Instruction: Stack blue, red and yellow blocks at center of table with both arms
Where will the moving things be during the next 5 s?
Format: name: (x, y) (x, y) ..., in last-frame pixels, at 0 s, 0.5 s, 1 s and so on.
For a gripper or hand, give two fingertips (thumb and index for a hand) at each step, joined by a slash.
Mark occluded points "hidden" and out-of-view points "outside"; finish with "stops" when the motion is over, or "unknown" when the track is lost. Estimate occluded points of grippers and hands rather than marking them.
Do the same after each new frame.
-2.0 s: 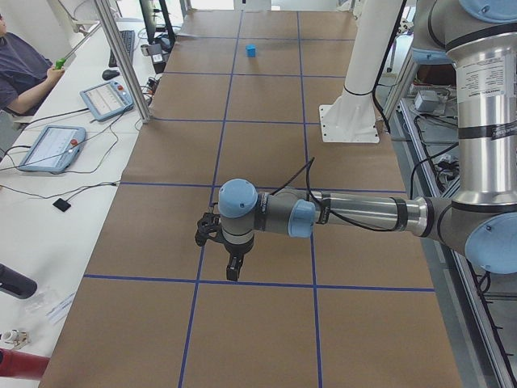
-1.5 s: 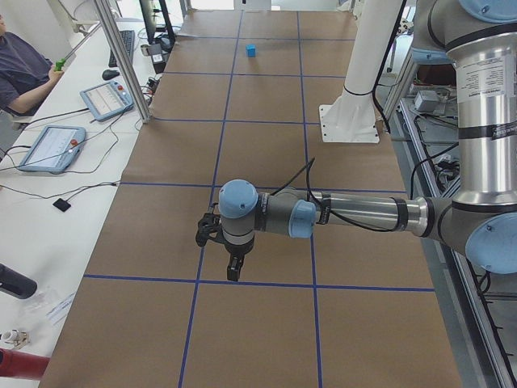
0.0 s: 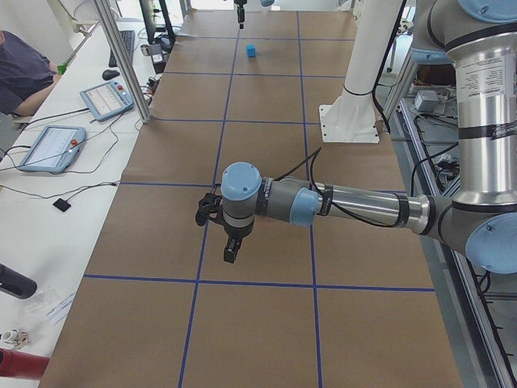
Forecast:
blue block: (250, 51) (250, 51) (250, 51) (248, 50) (246, 50) (238, 52) (238, 71) (244, 91) (246, 103) (249, 115) (249, 118)
robot's right gripper: (243, 31)/(241, 26) (247, 46)/(245, 39) (250, 52)/(247, 45) (250, 55)/(247, 48) (247, 56)/(245, 52) (232, 52)/(230, 48) (232, 73)/(233, 68) (241, 105)/(243, 99) (245, 115)/(247, 108) (244, 120)/(247, 114) (242, 123)/(246, 112)

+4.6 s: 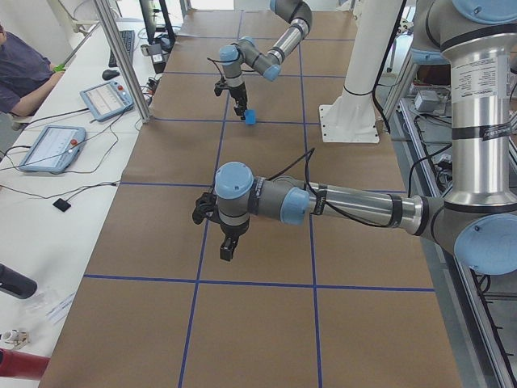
red block: hidden hidden hidden (261, 205) (261, 205) (261, 205) (261, 205) (262, 203) (262, 201) (260, 181) (257, 150)
robot's left gripper: (230, 256)/(240, 231) (227, 254)/(238, 229) (226, 229)/(232, 204) (241, 206)/(242, 184) (259, 203)/(256, 184) (267, 206)/(264, 188) (268, 212)/(266, 194) (267, 215)/(266, 198) (266, 212)/(265, 201) (272, 199)/(271, 188) (264, 162)/(262, 152)
robot's right gripper: (244, 121)/(247, 115) (242, 122)/(245, 112) (232, 104)/(237, 95) (227, 84)/(230, 76) (229, 70)/(229, 61) stops

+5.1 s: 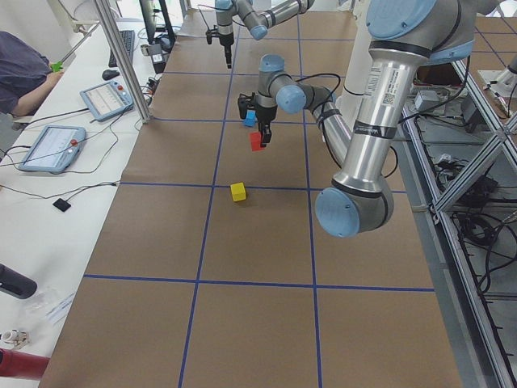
red block: (256, 141) (255, 128) (254, 115) (253, 106) (251, 108) (249, 109) (247, 110) stops
robot's left gripper: (263, 148)/(261, 139) (261, 120)/(258, 112) (260, 113)/(259, 105) (257, 113)/(258, 106) (255, 115)/(257, 108) (253, 116)/(255, 109) (251, 117)/(253, 110) (249, 117)/(251, 110) (247, 116)/(250, 106) (244, 110)/(248, 96) (247, 135)/(251, 119)
robot's right gripper: (231, 70)/(230, 61) (231, 71)/(231, 62) (226, 61)/(225, 52) (221, 45)/(221, 36) (220, 33)/(220, 25) stops

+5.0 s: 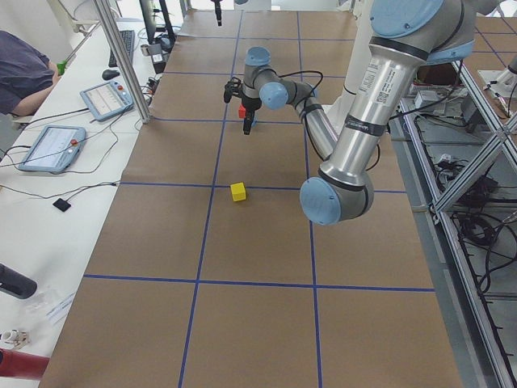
yellow block: (238, 192) (238, 192) (238, 192) (238, 192) (238, 192) (238, 191) (239, 177) (241, 139) (241, 113) (241, 96) (241, 99)
robot's left gripper: (247, 135)/(251, 120) (248, 172)/(249, 155) (242, 190)/(242, 173) (237, 196)/(236, 180) (236, 201)/(235, 185) (238, 200)/(238, 187) (239, 189)/(240, 179) (241, 138)/(242, 130) (240, 107)/(241, 100) stops

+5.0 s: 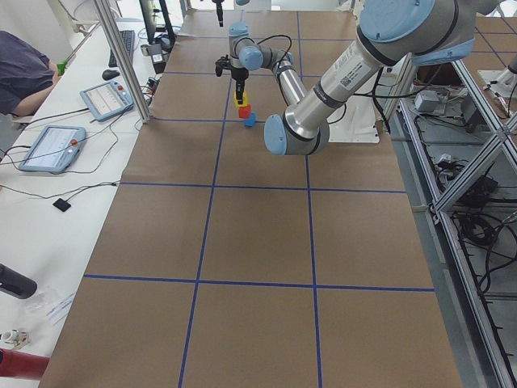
person's hand: (57, 71)/(61, 76) (57, 71)/(61, 76) (57, 71)/(61, 76) (57, 71)/(61, 76) (57, 74)/(62, 75) (54, 73)/(59, 73) (44, 68)/(50, 66) (38, 64)/(44, 61) (34, 60)/(39, 57) stops
robot's left gripper: (241, 105)/(242, 98) (243, 108)/(244, 101) (245, 108)/(246, 101) (246, 109)/(247, 101) (245, 107)/(247, 95) (243, 107)/(247, 94) (233, 151)/(240, 135) (198, 231)/(211, 207) (216, 279)/(229, 251) (221, 290)/(229, 260) (220, 289)/(228, 259)
robot's right gripper: (223, 29)/(222, 22) (223, 29)/(222, 22) (223, 29)/(222, 22) (223, 29)/(222, 22) (222, 29)/(222, 22) (223, 28)/(222, 21) (225, 28)/(224, 21) (223, 14)/(223, 7) (236, 8)/(237, 3) (244, 9)/(246, 4) (250, 11)/(252, 5)

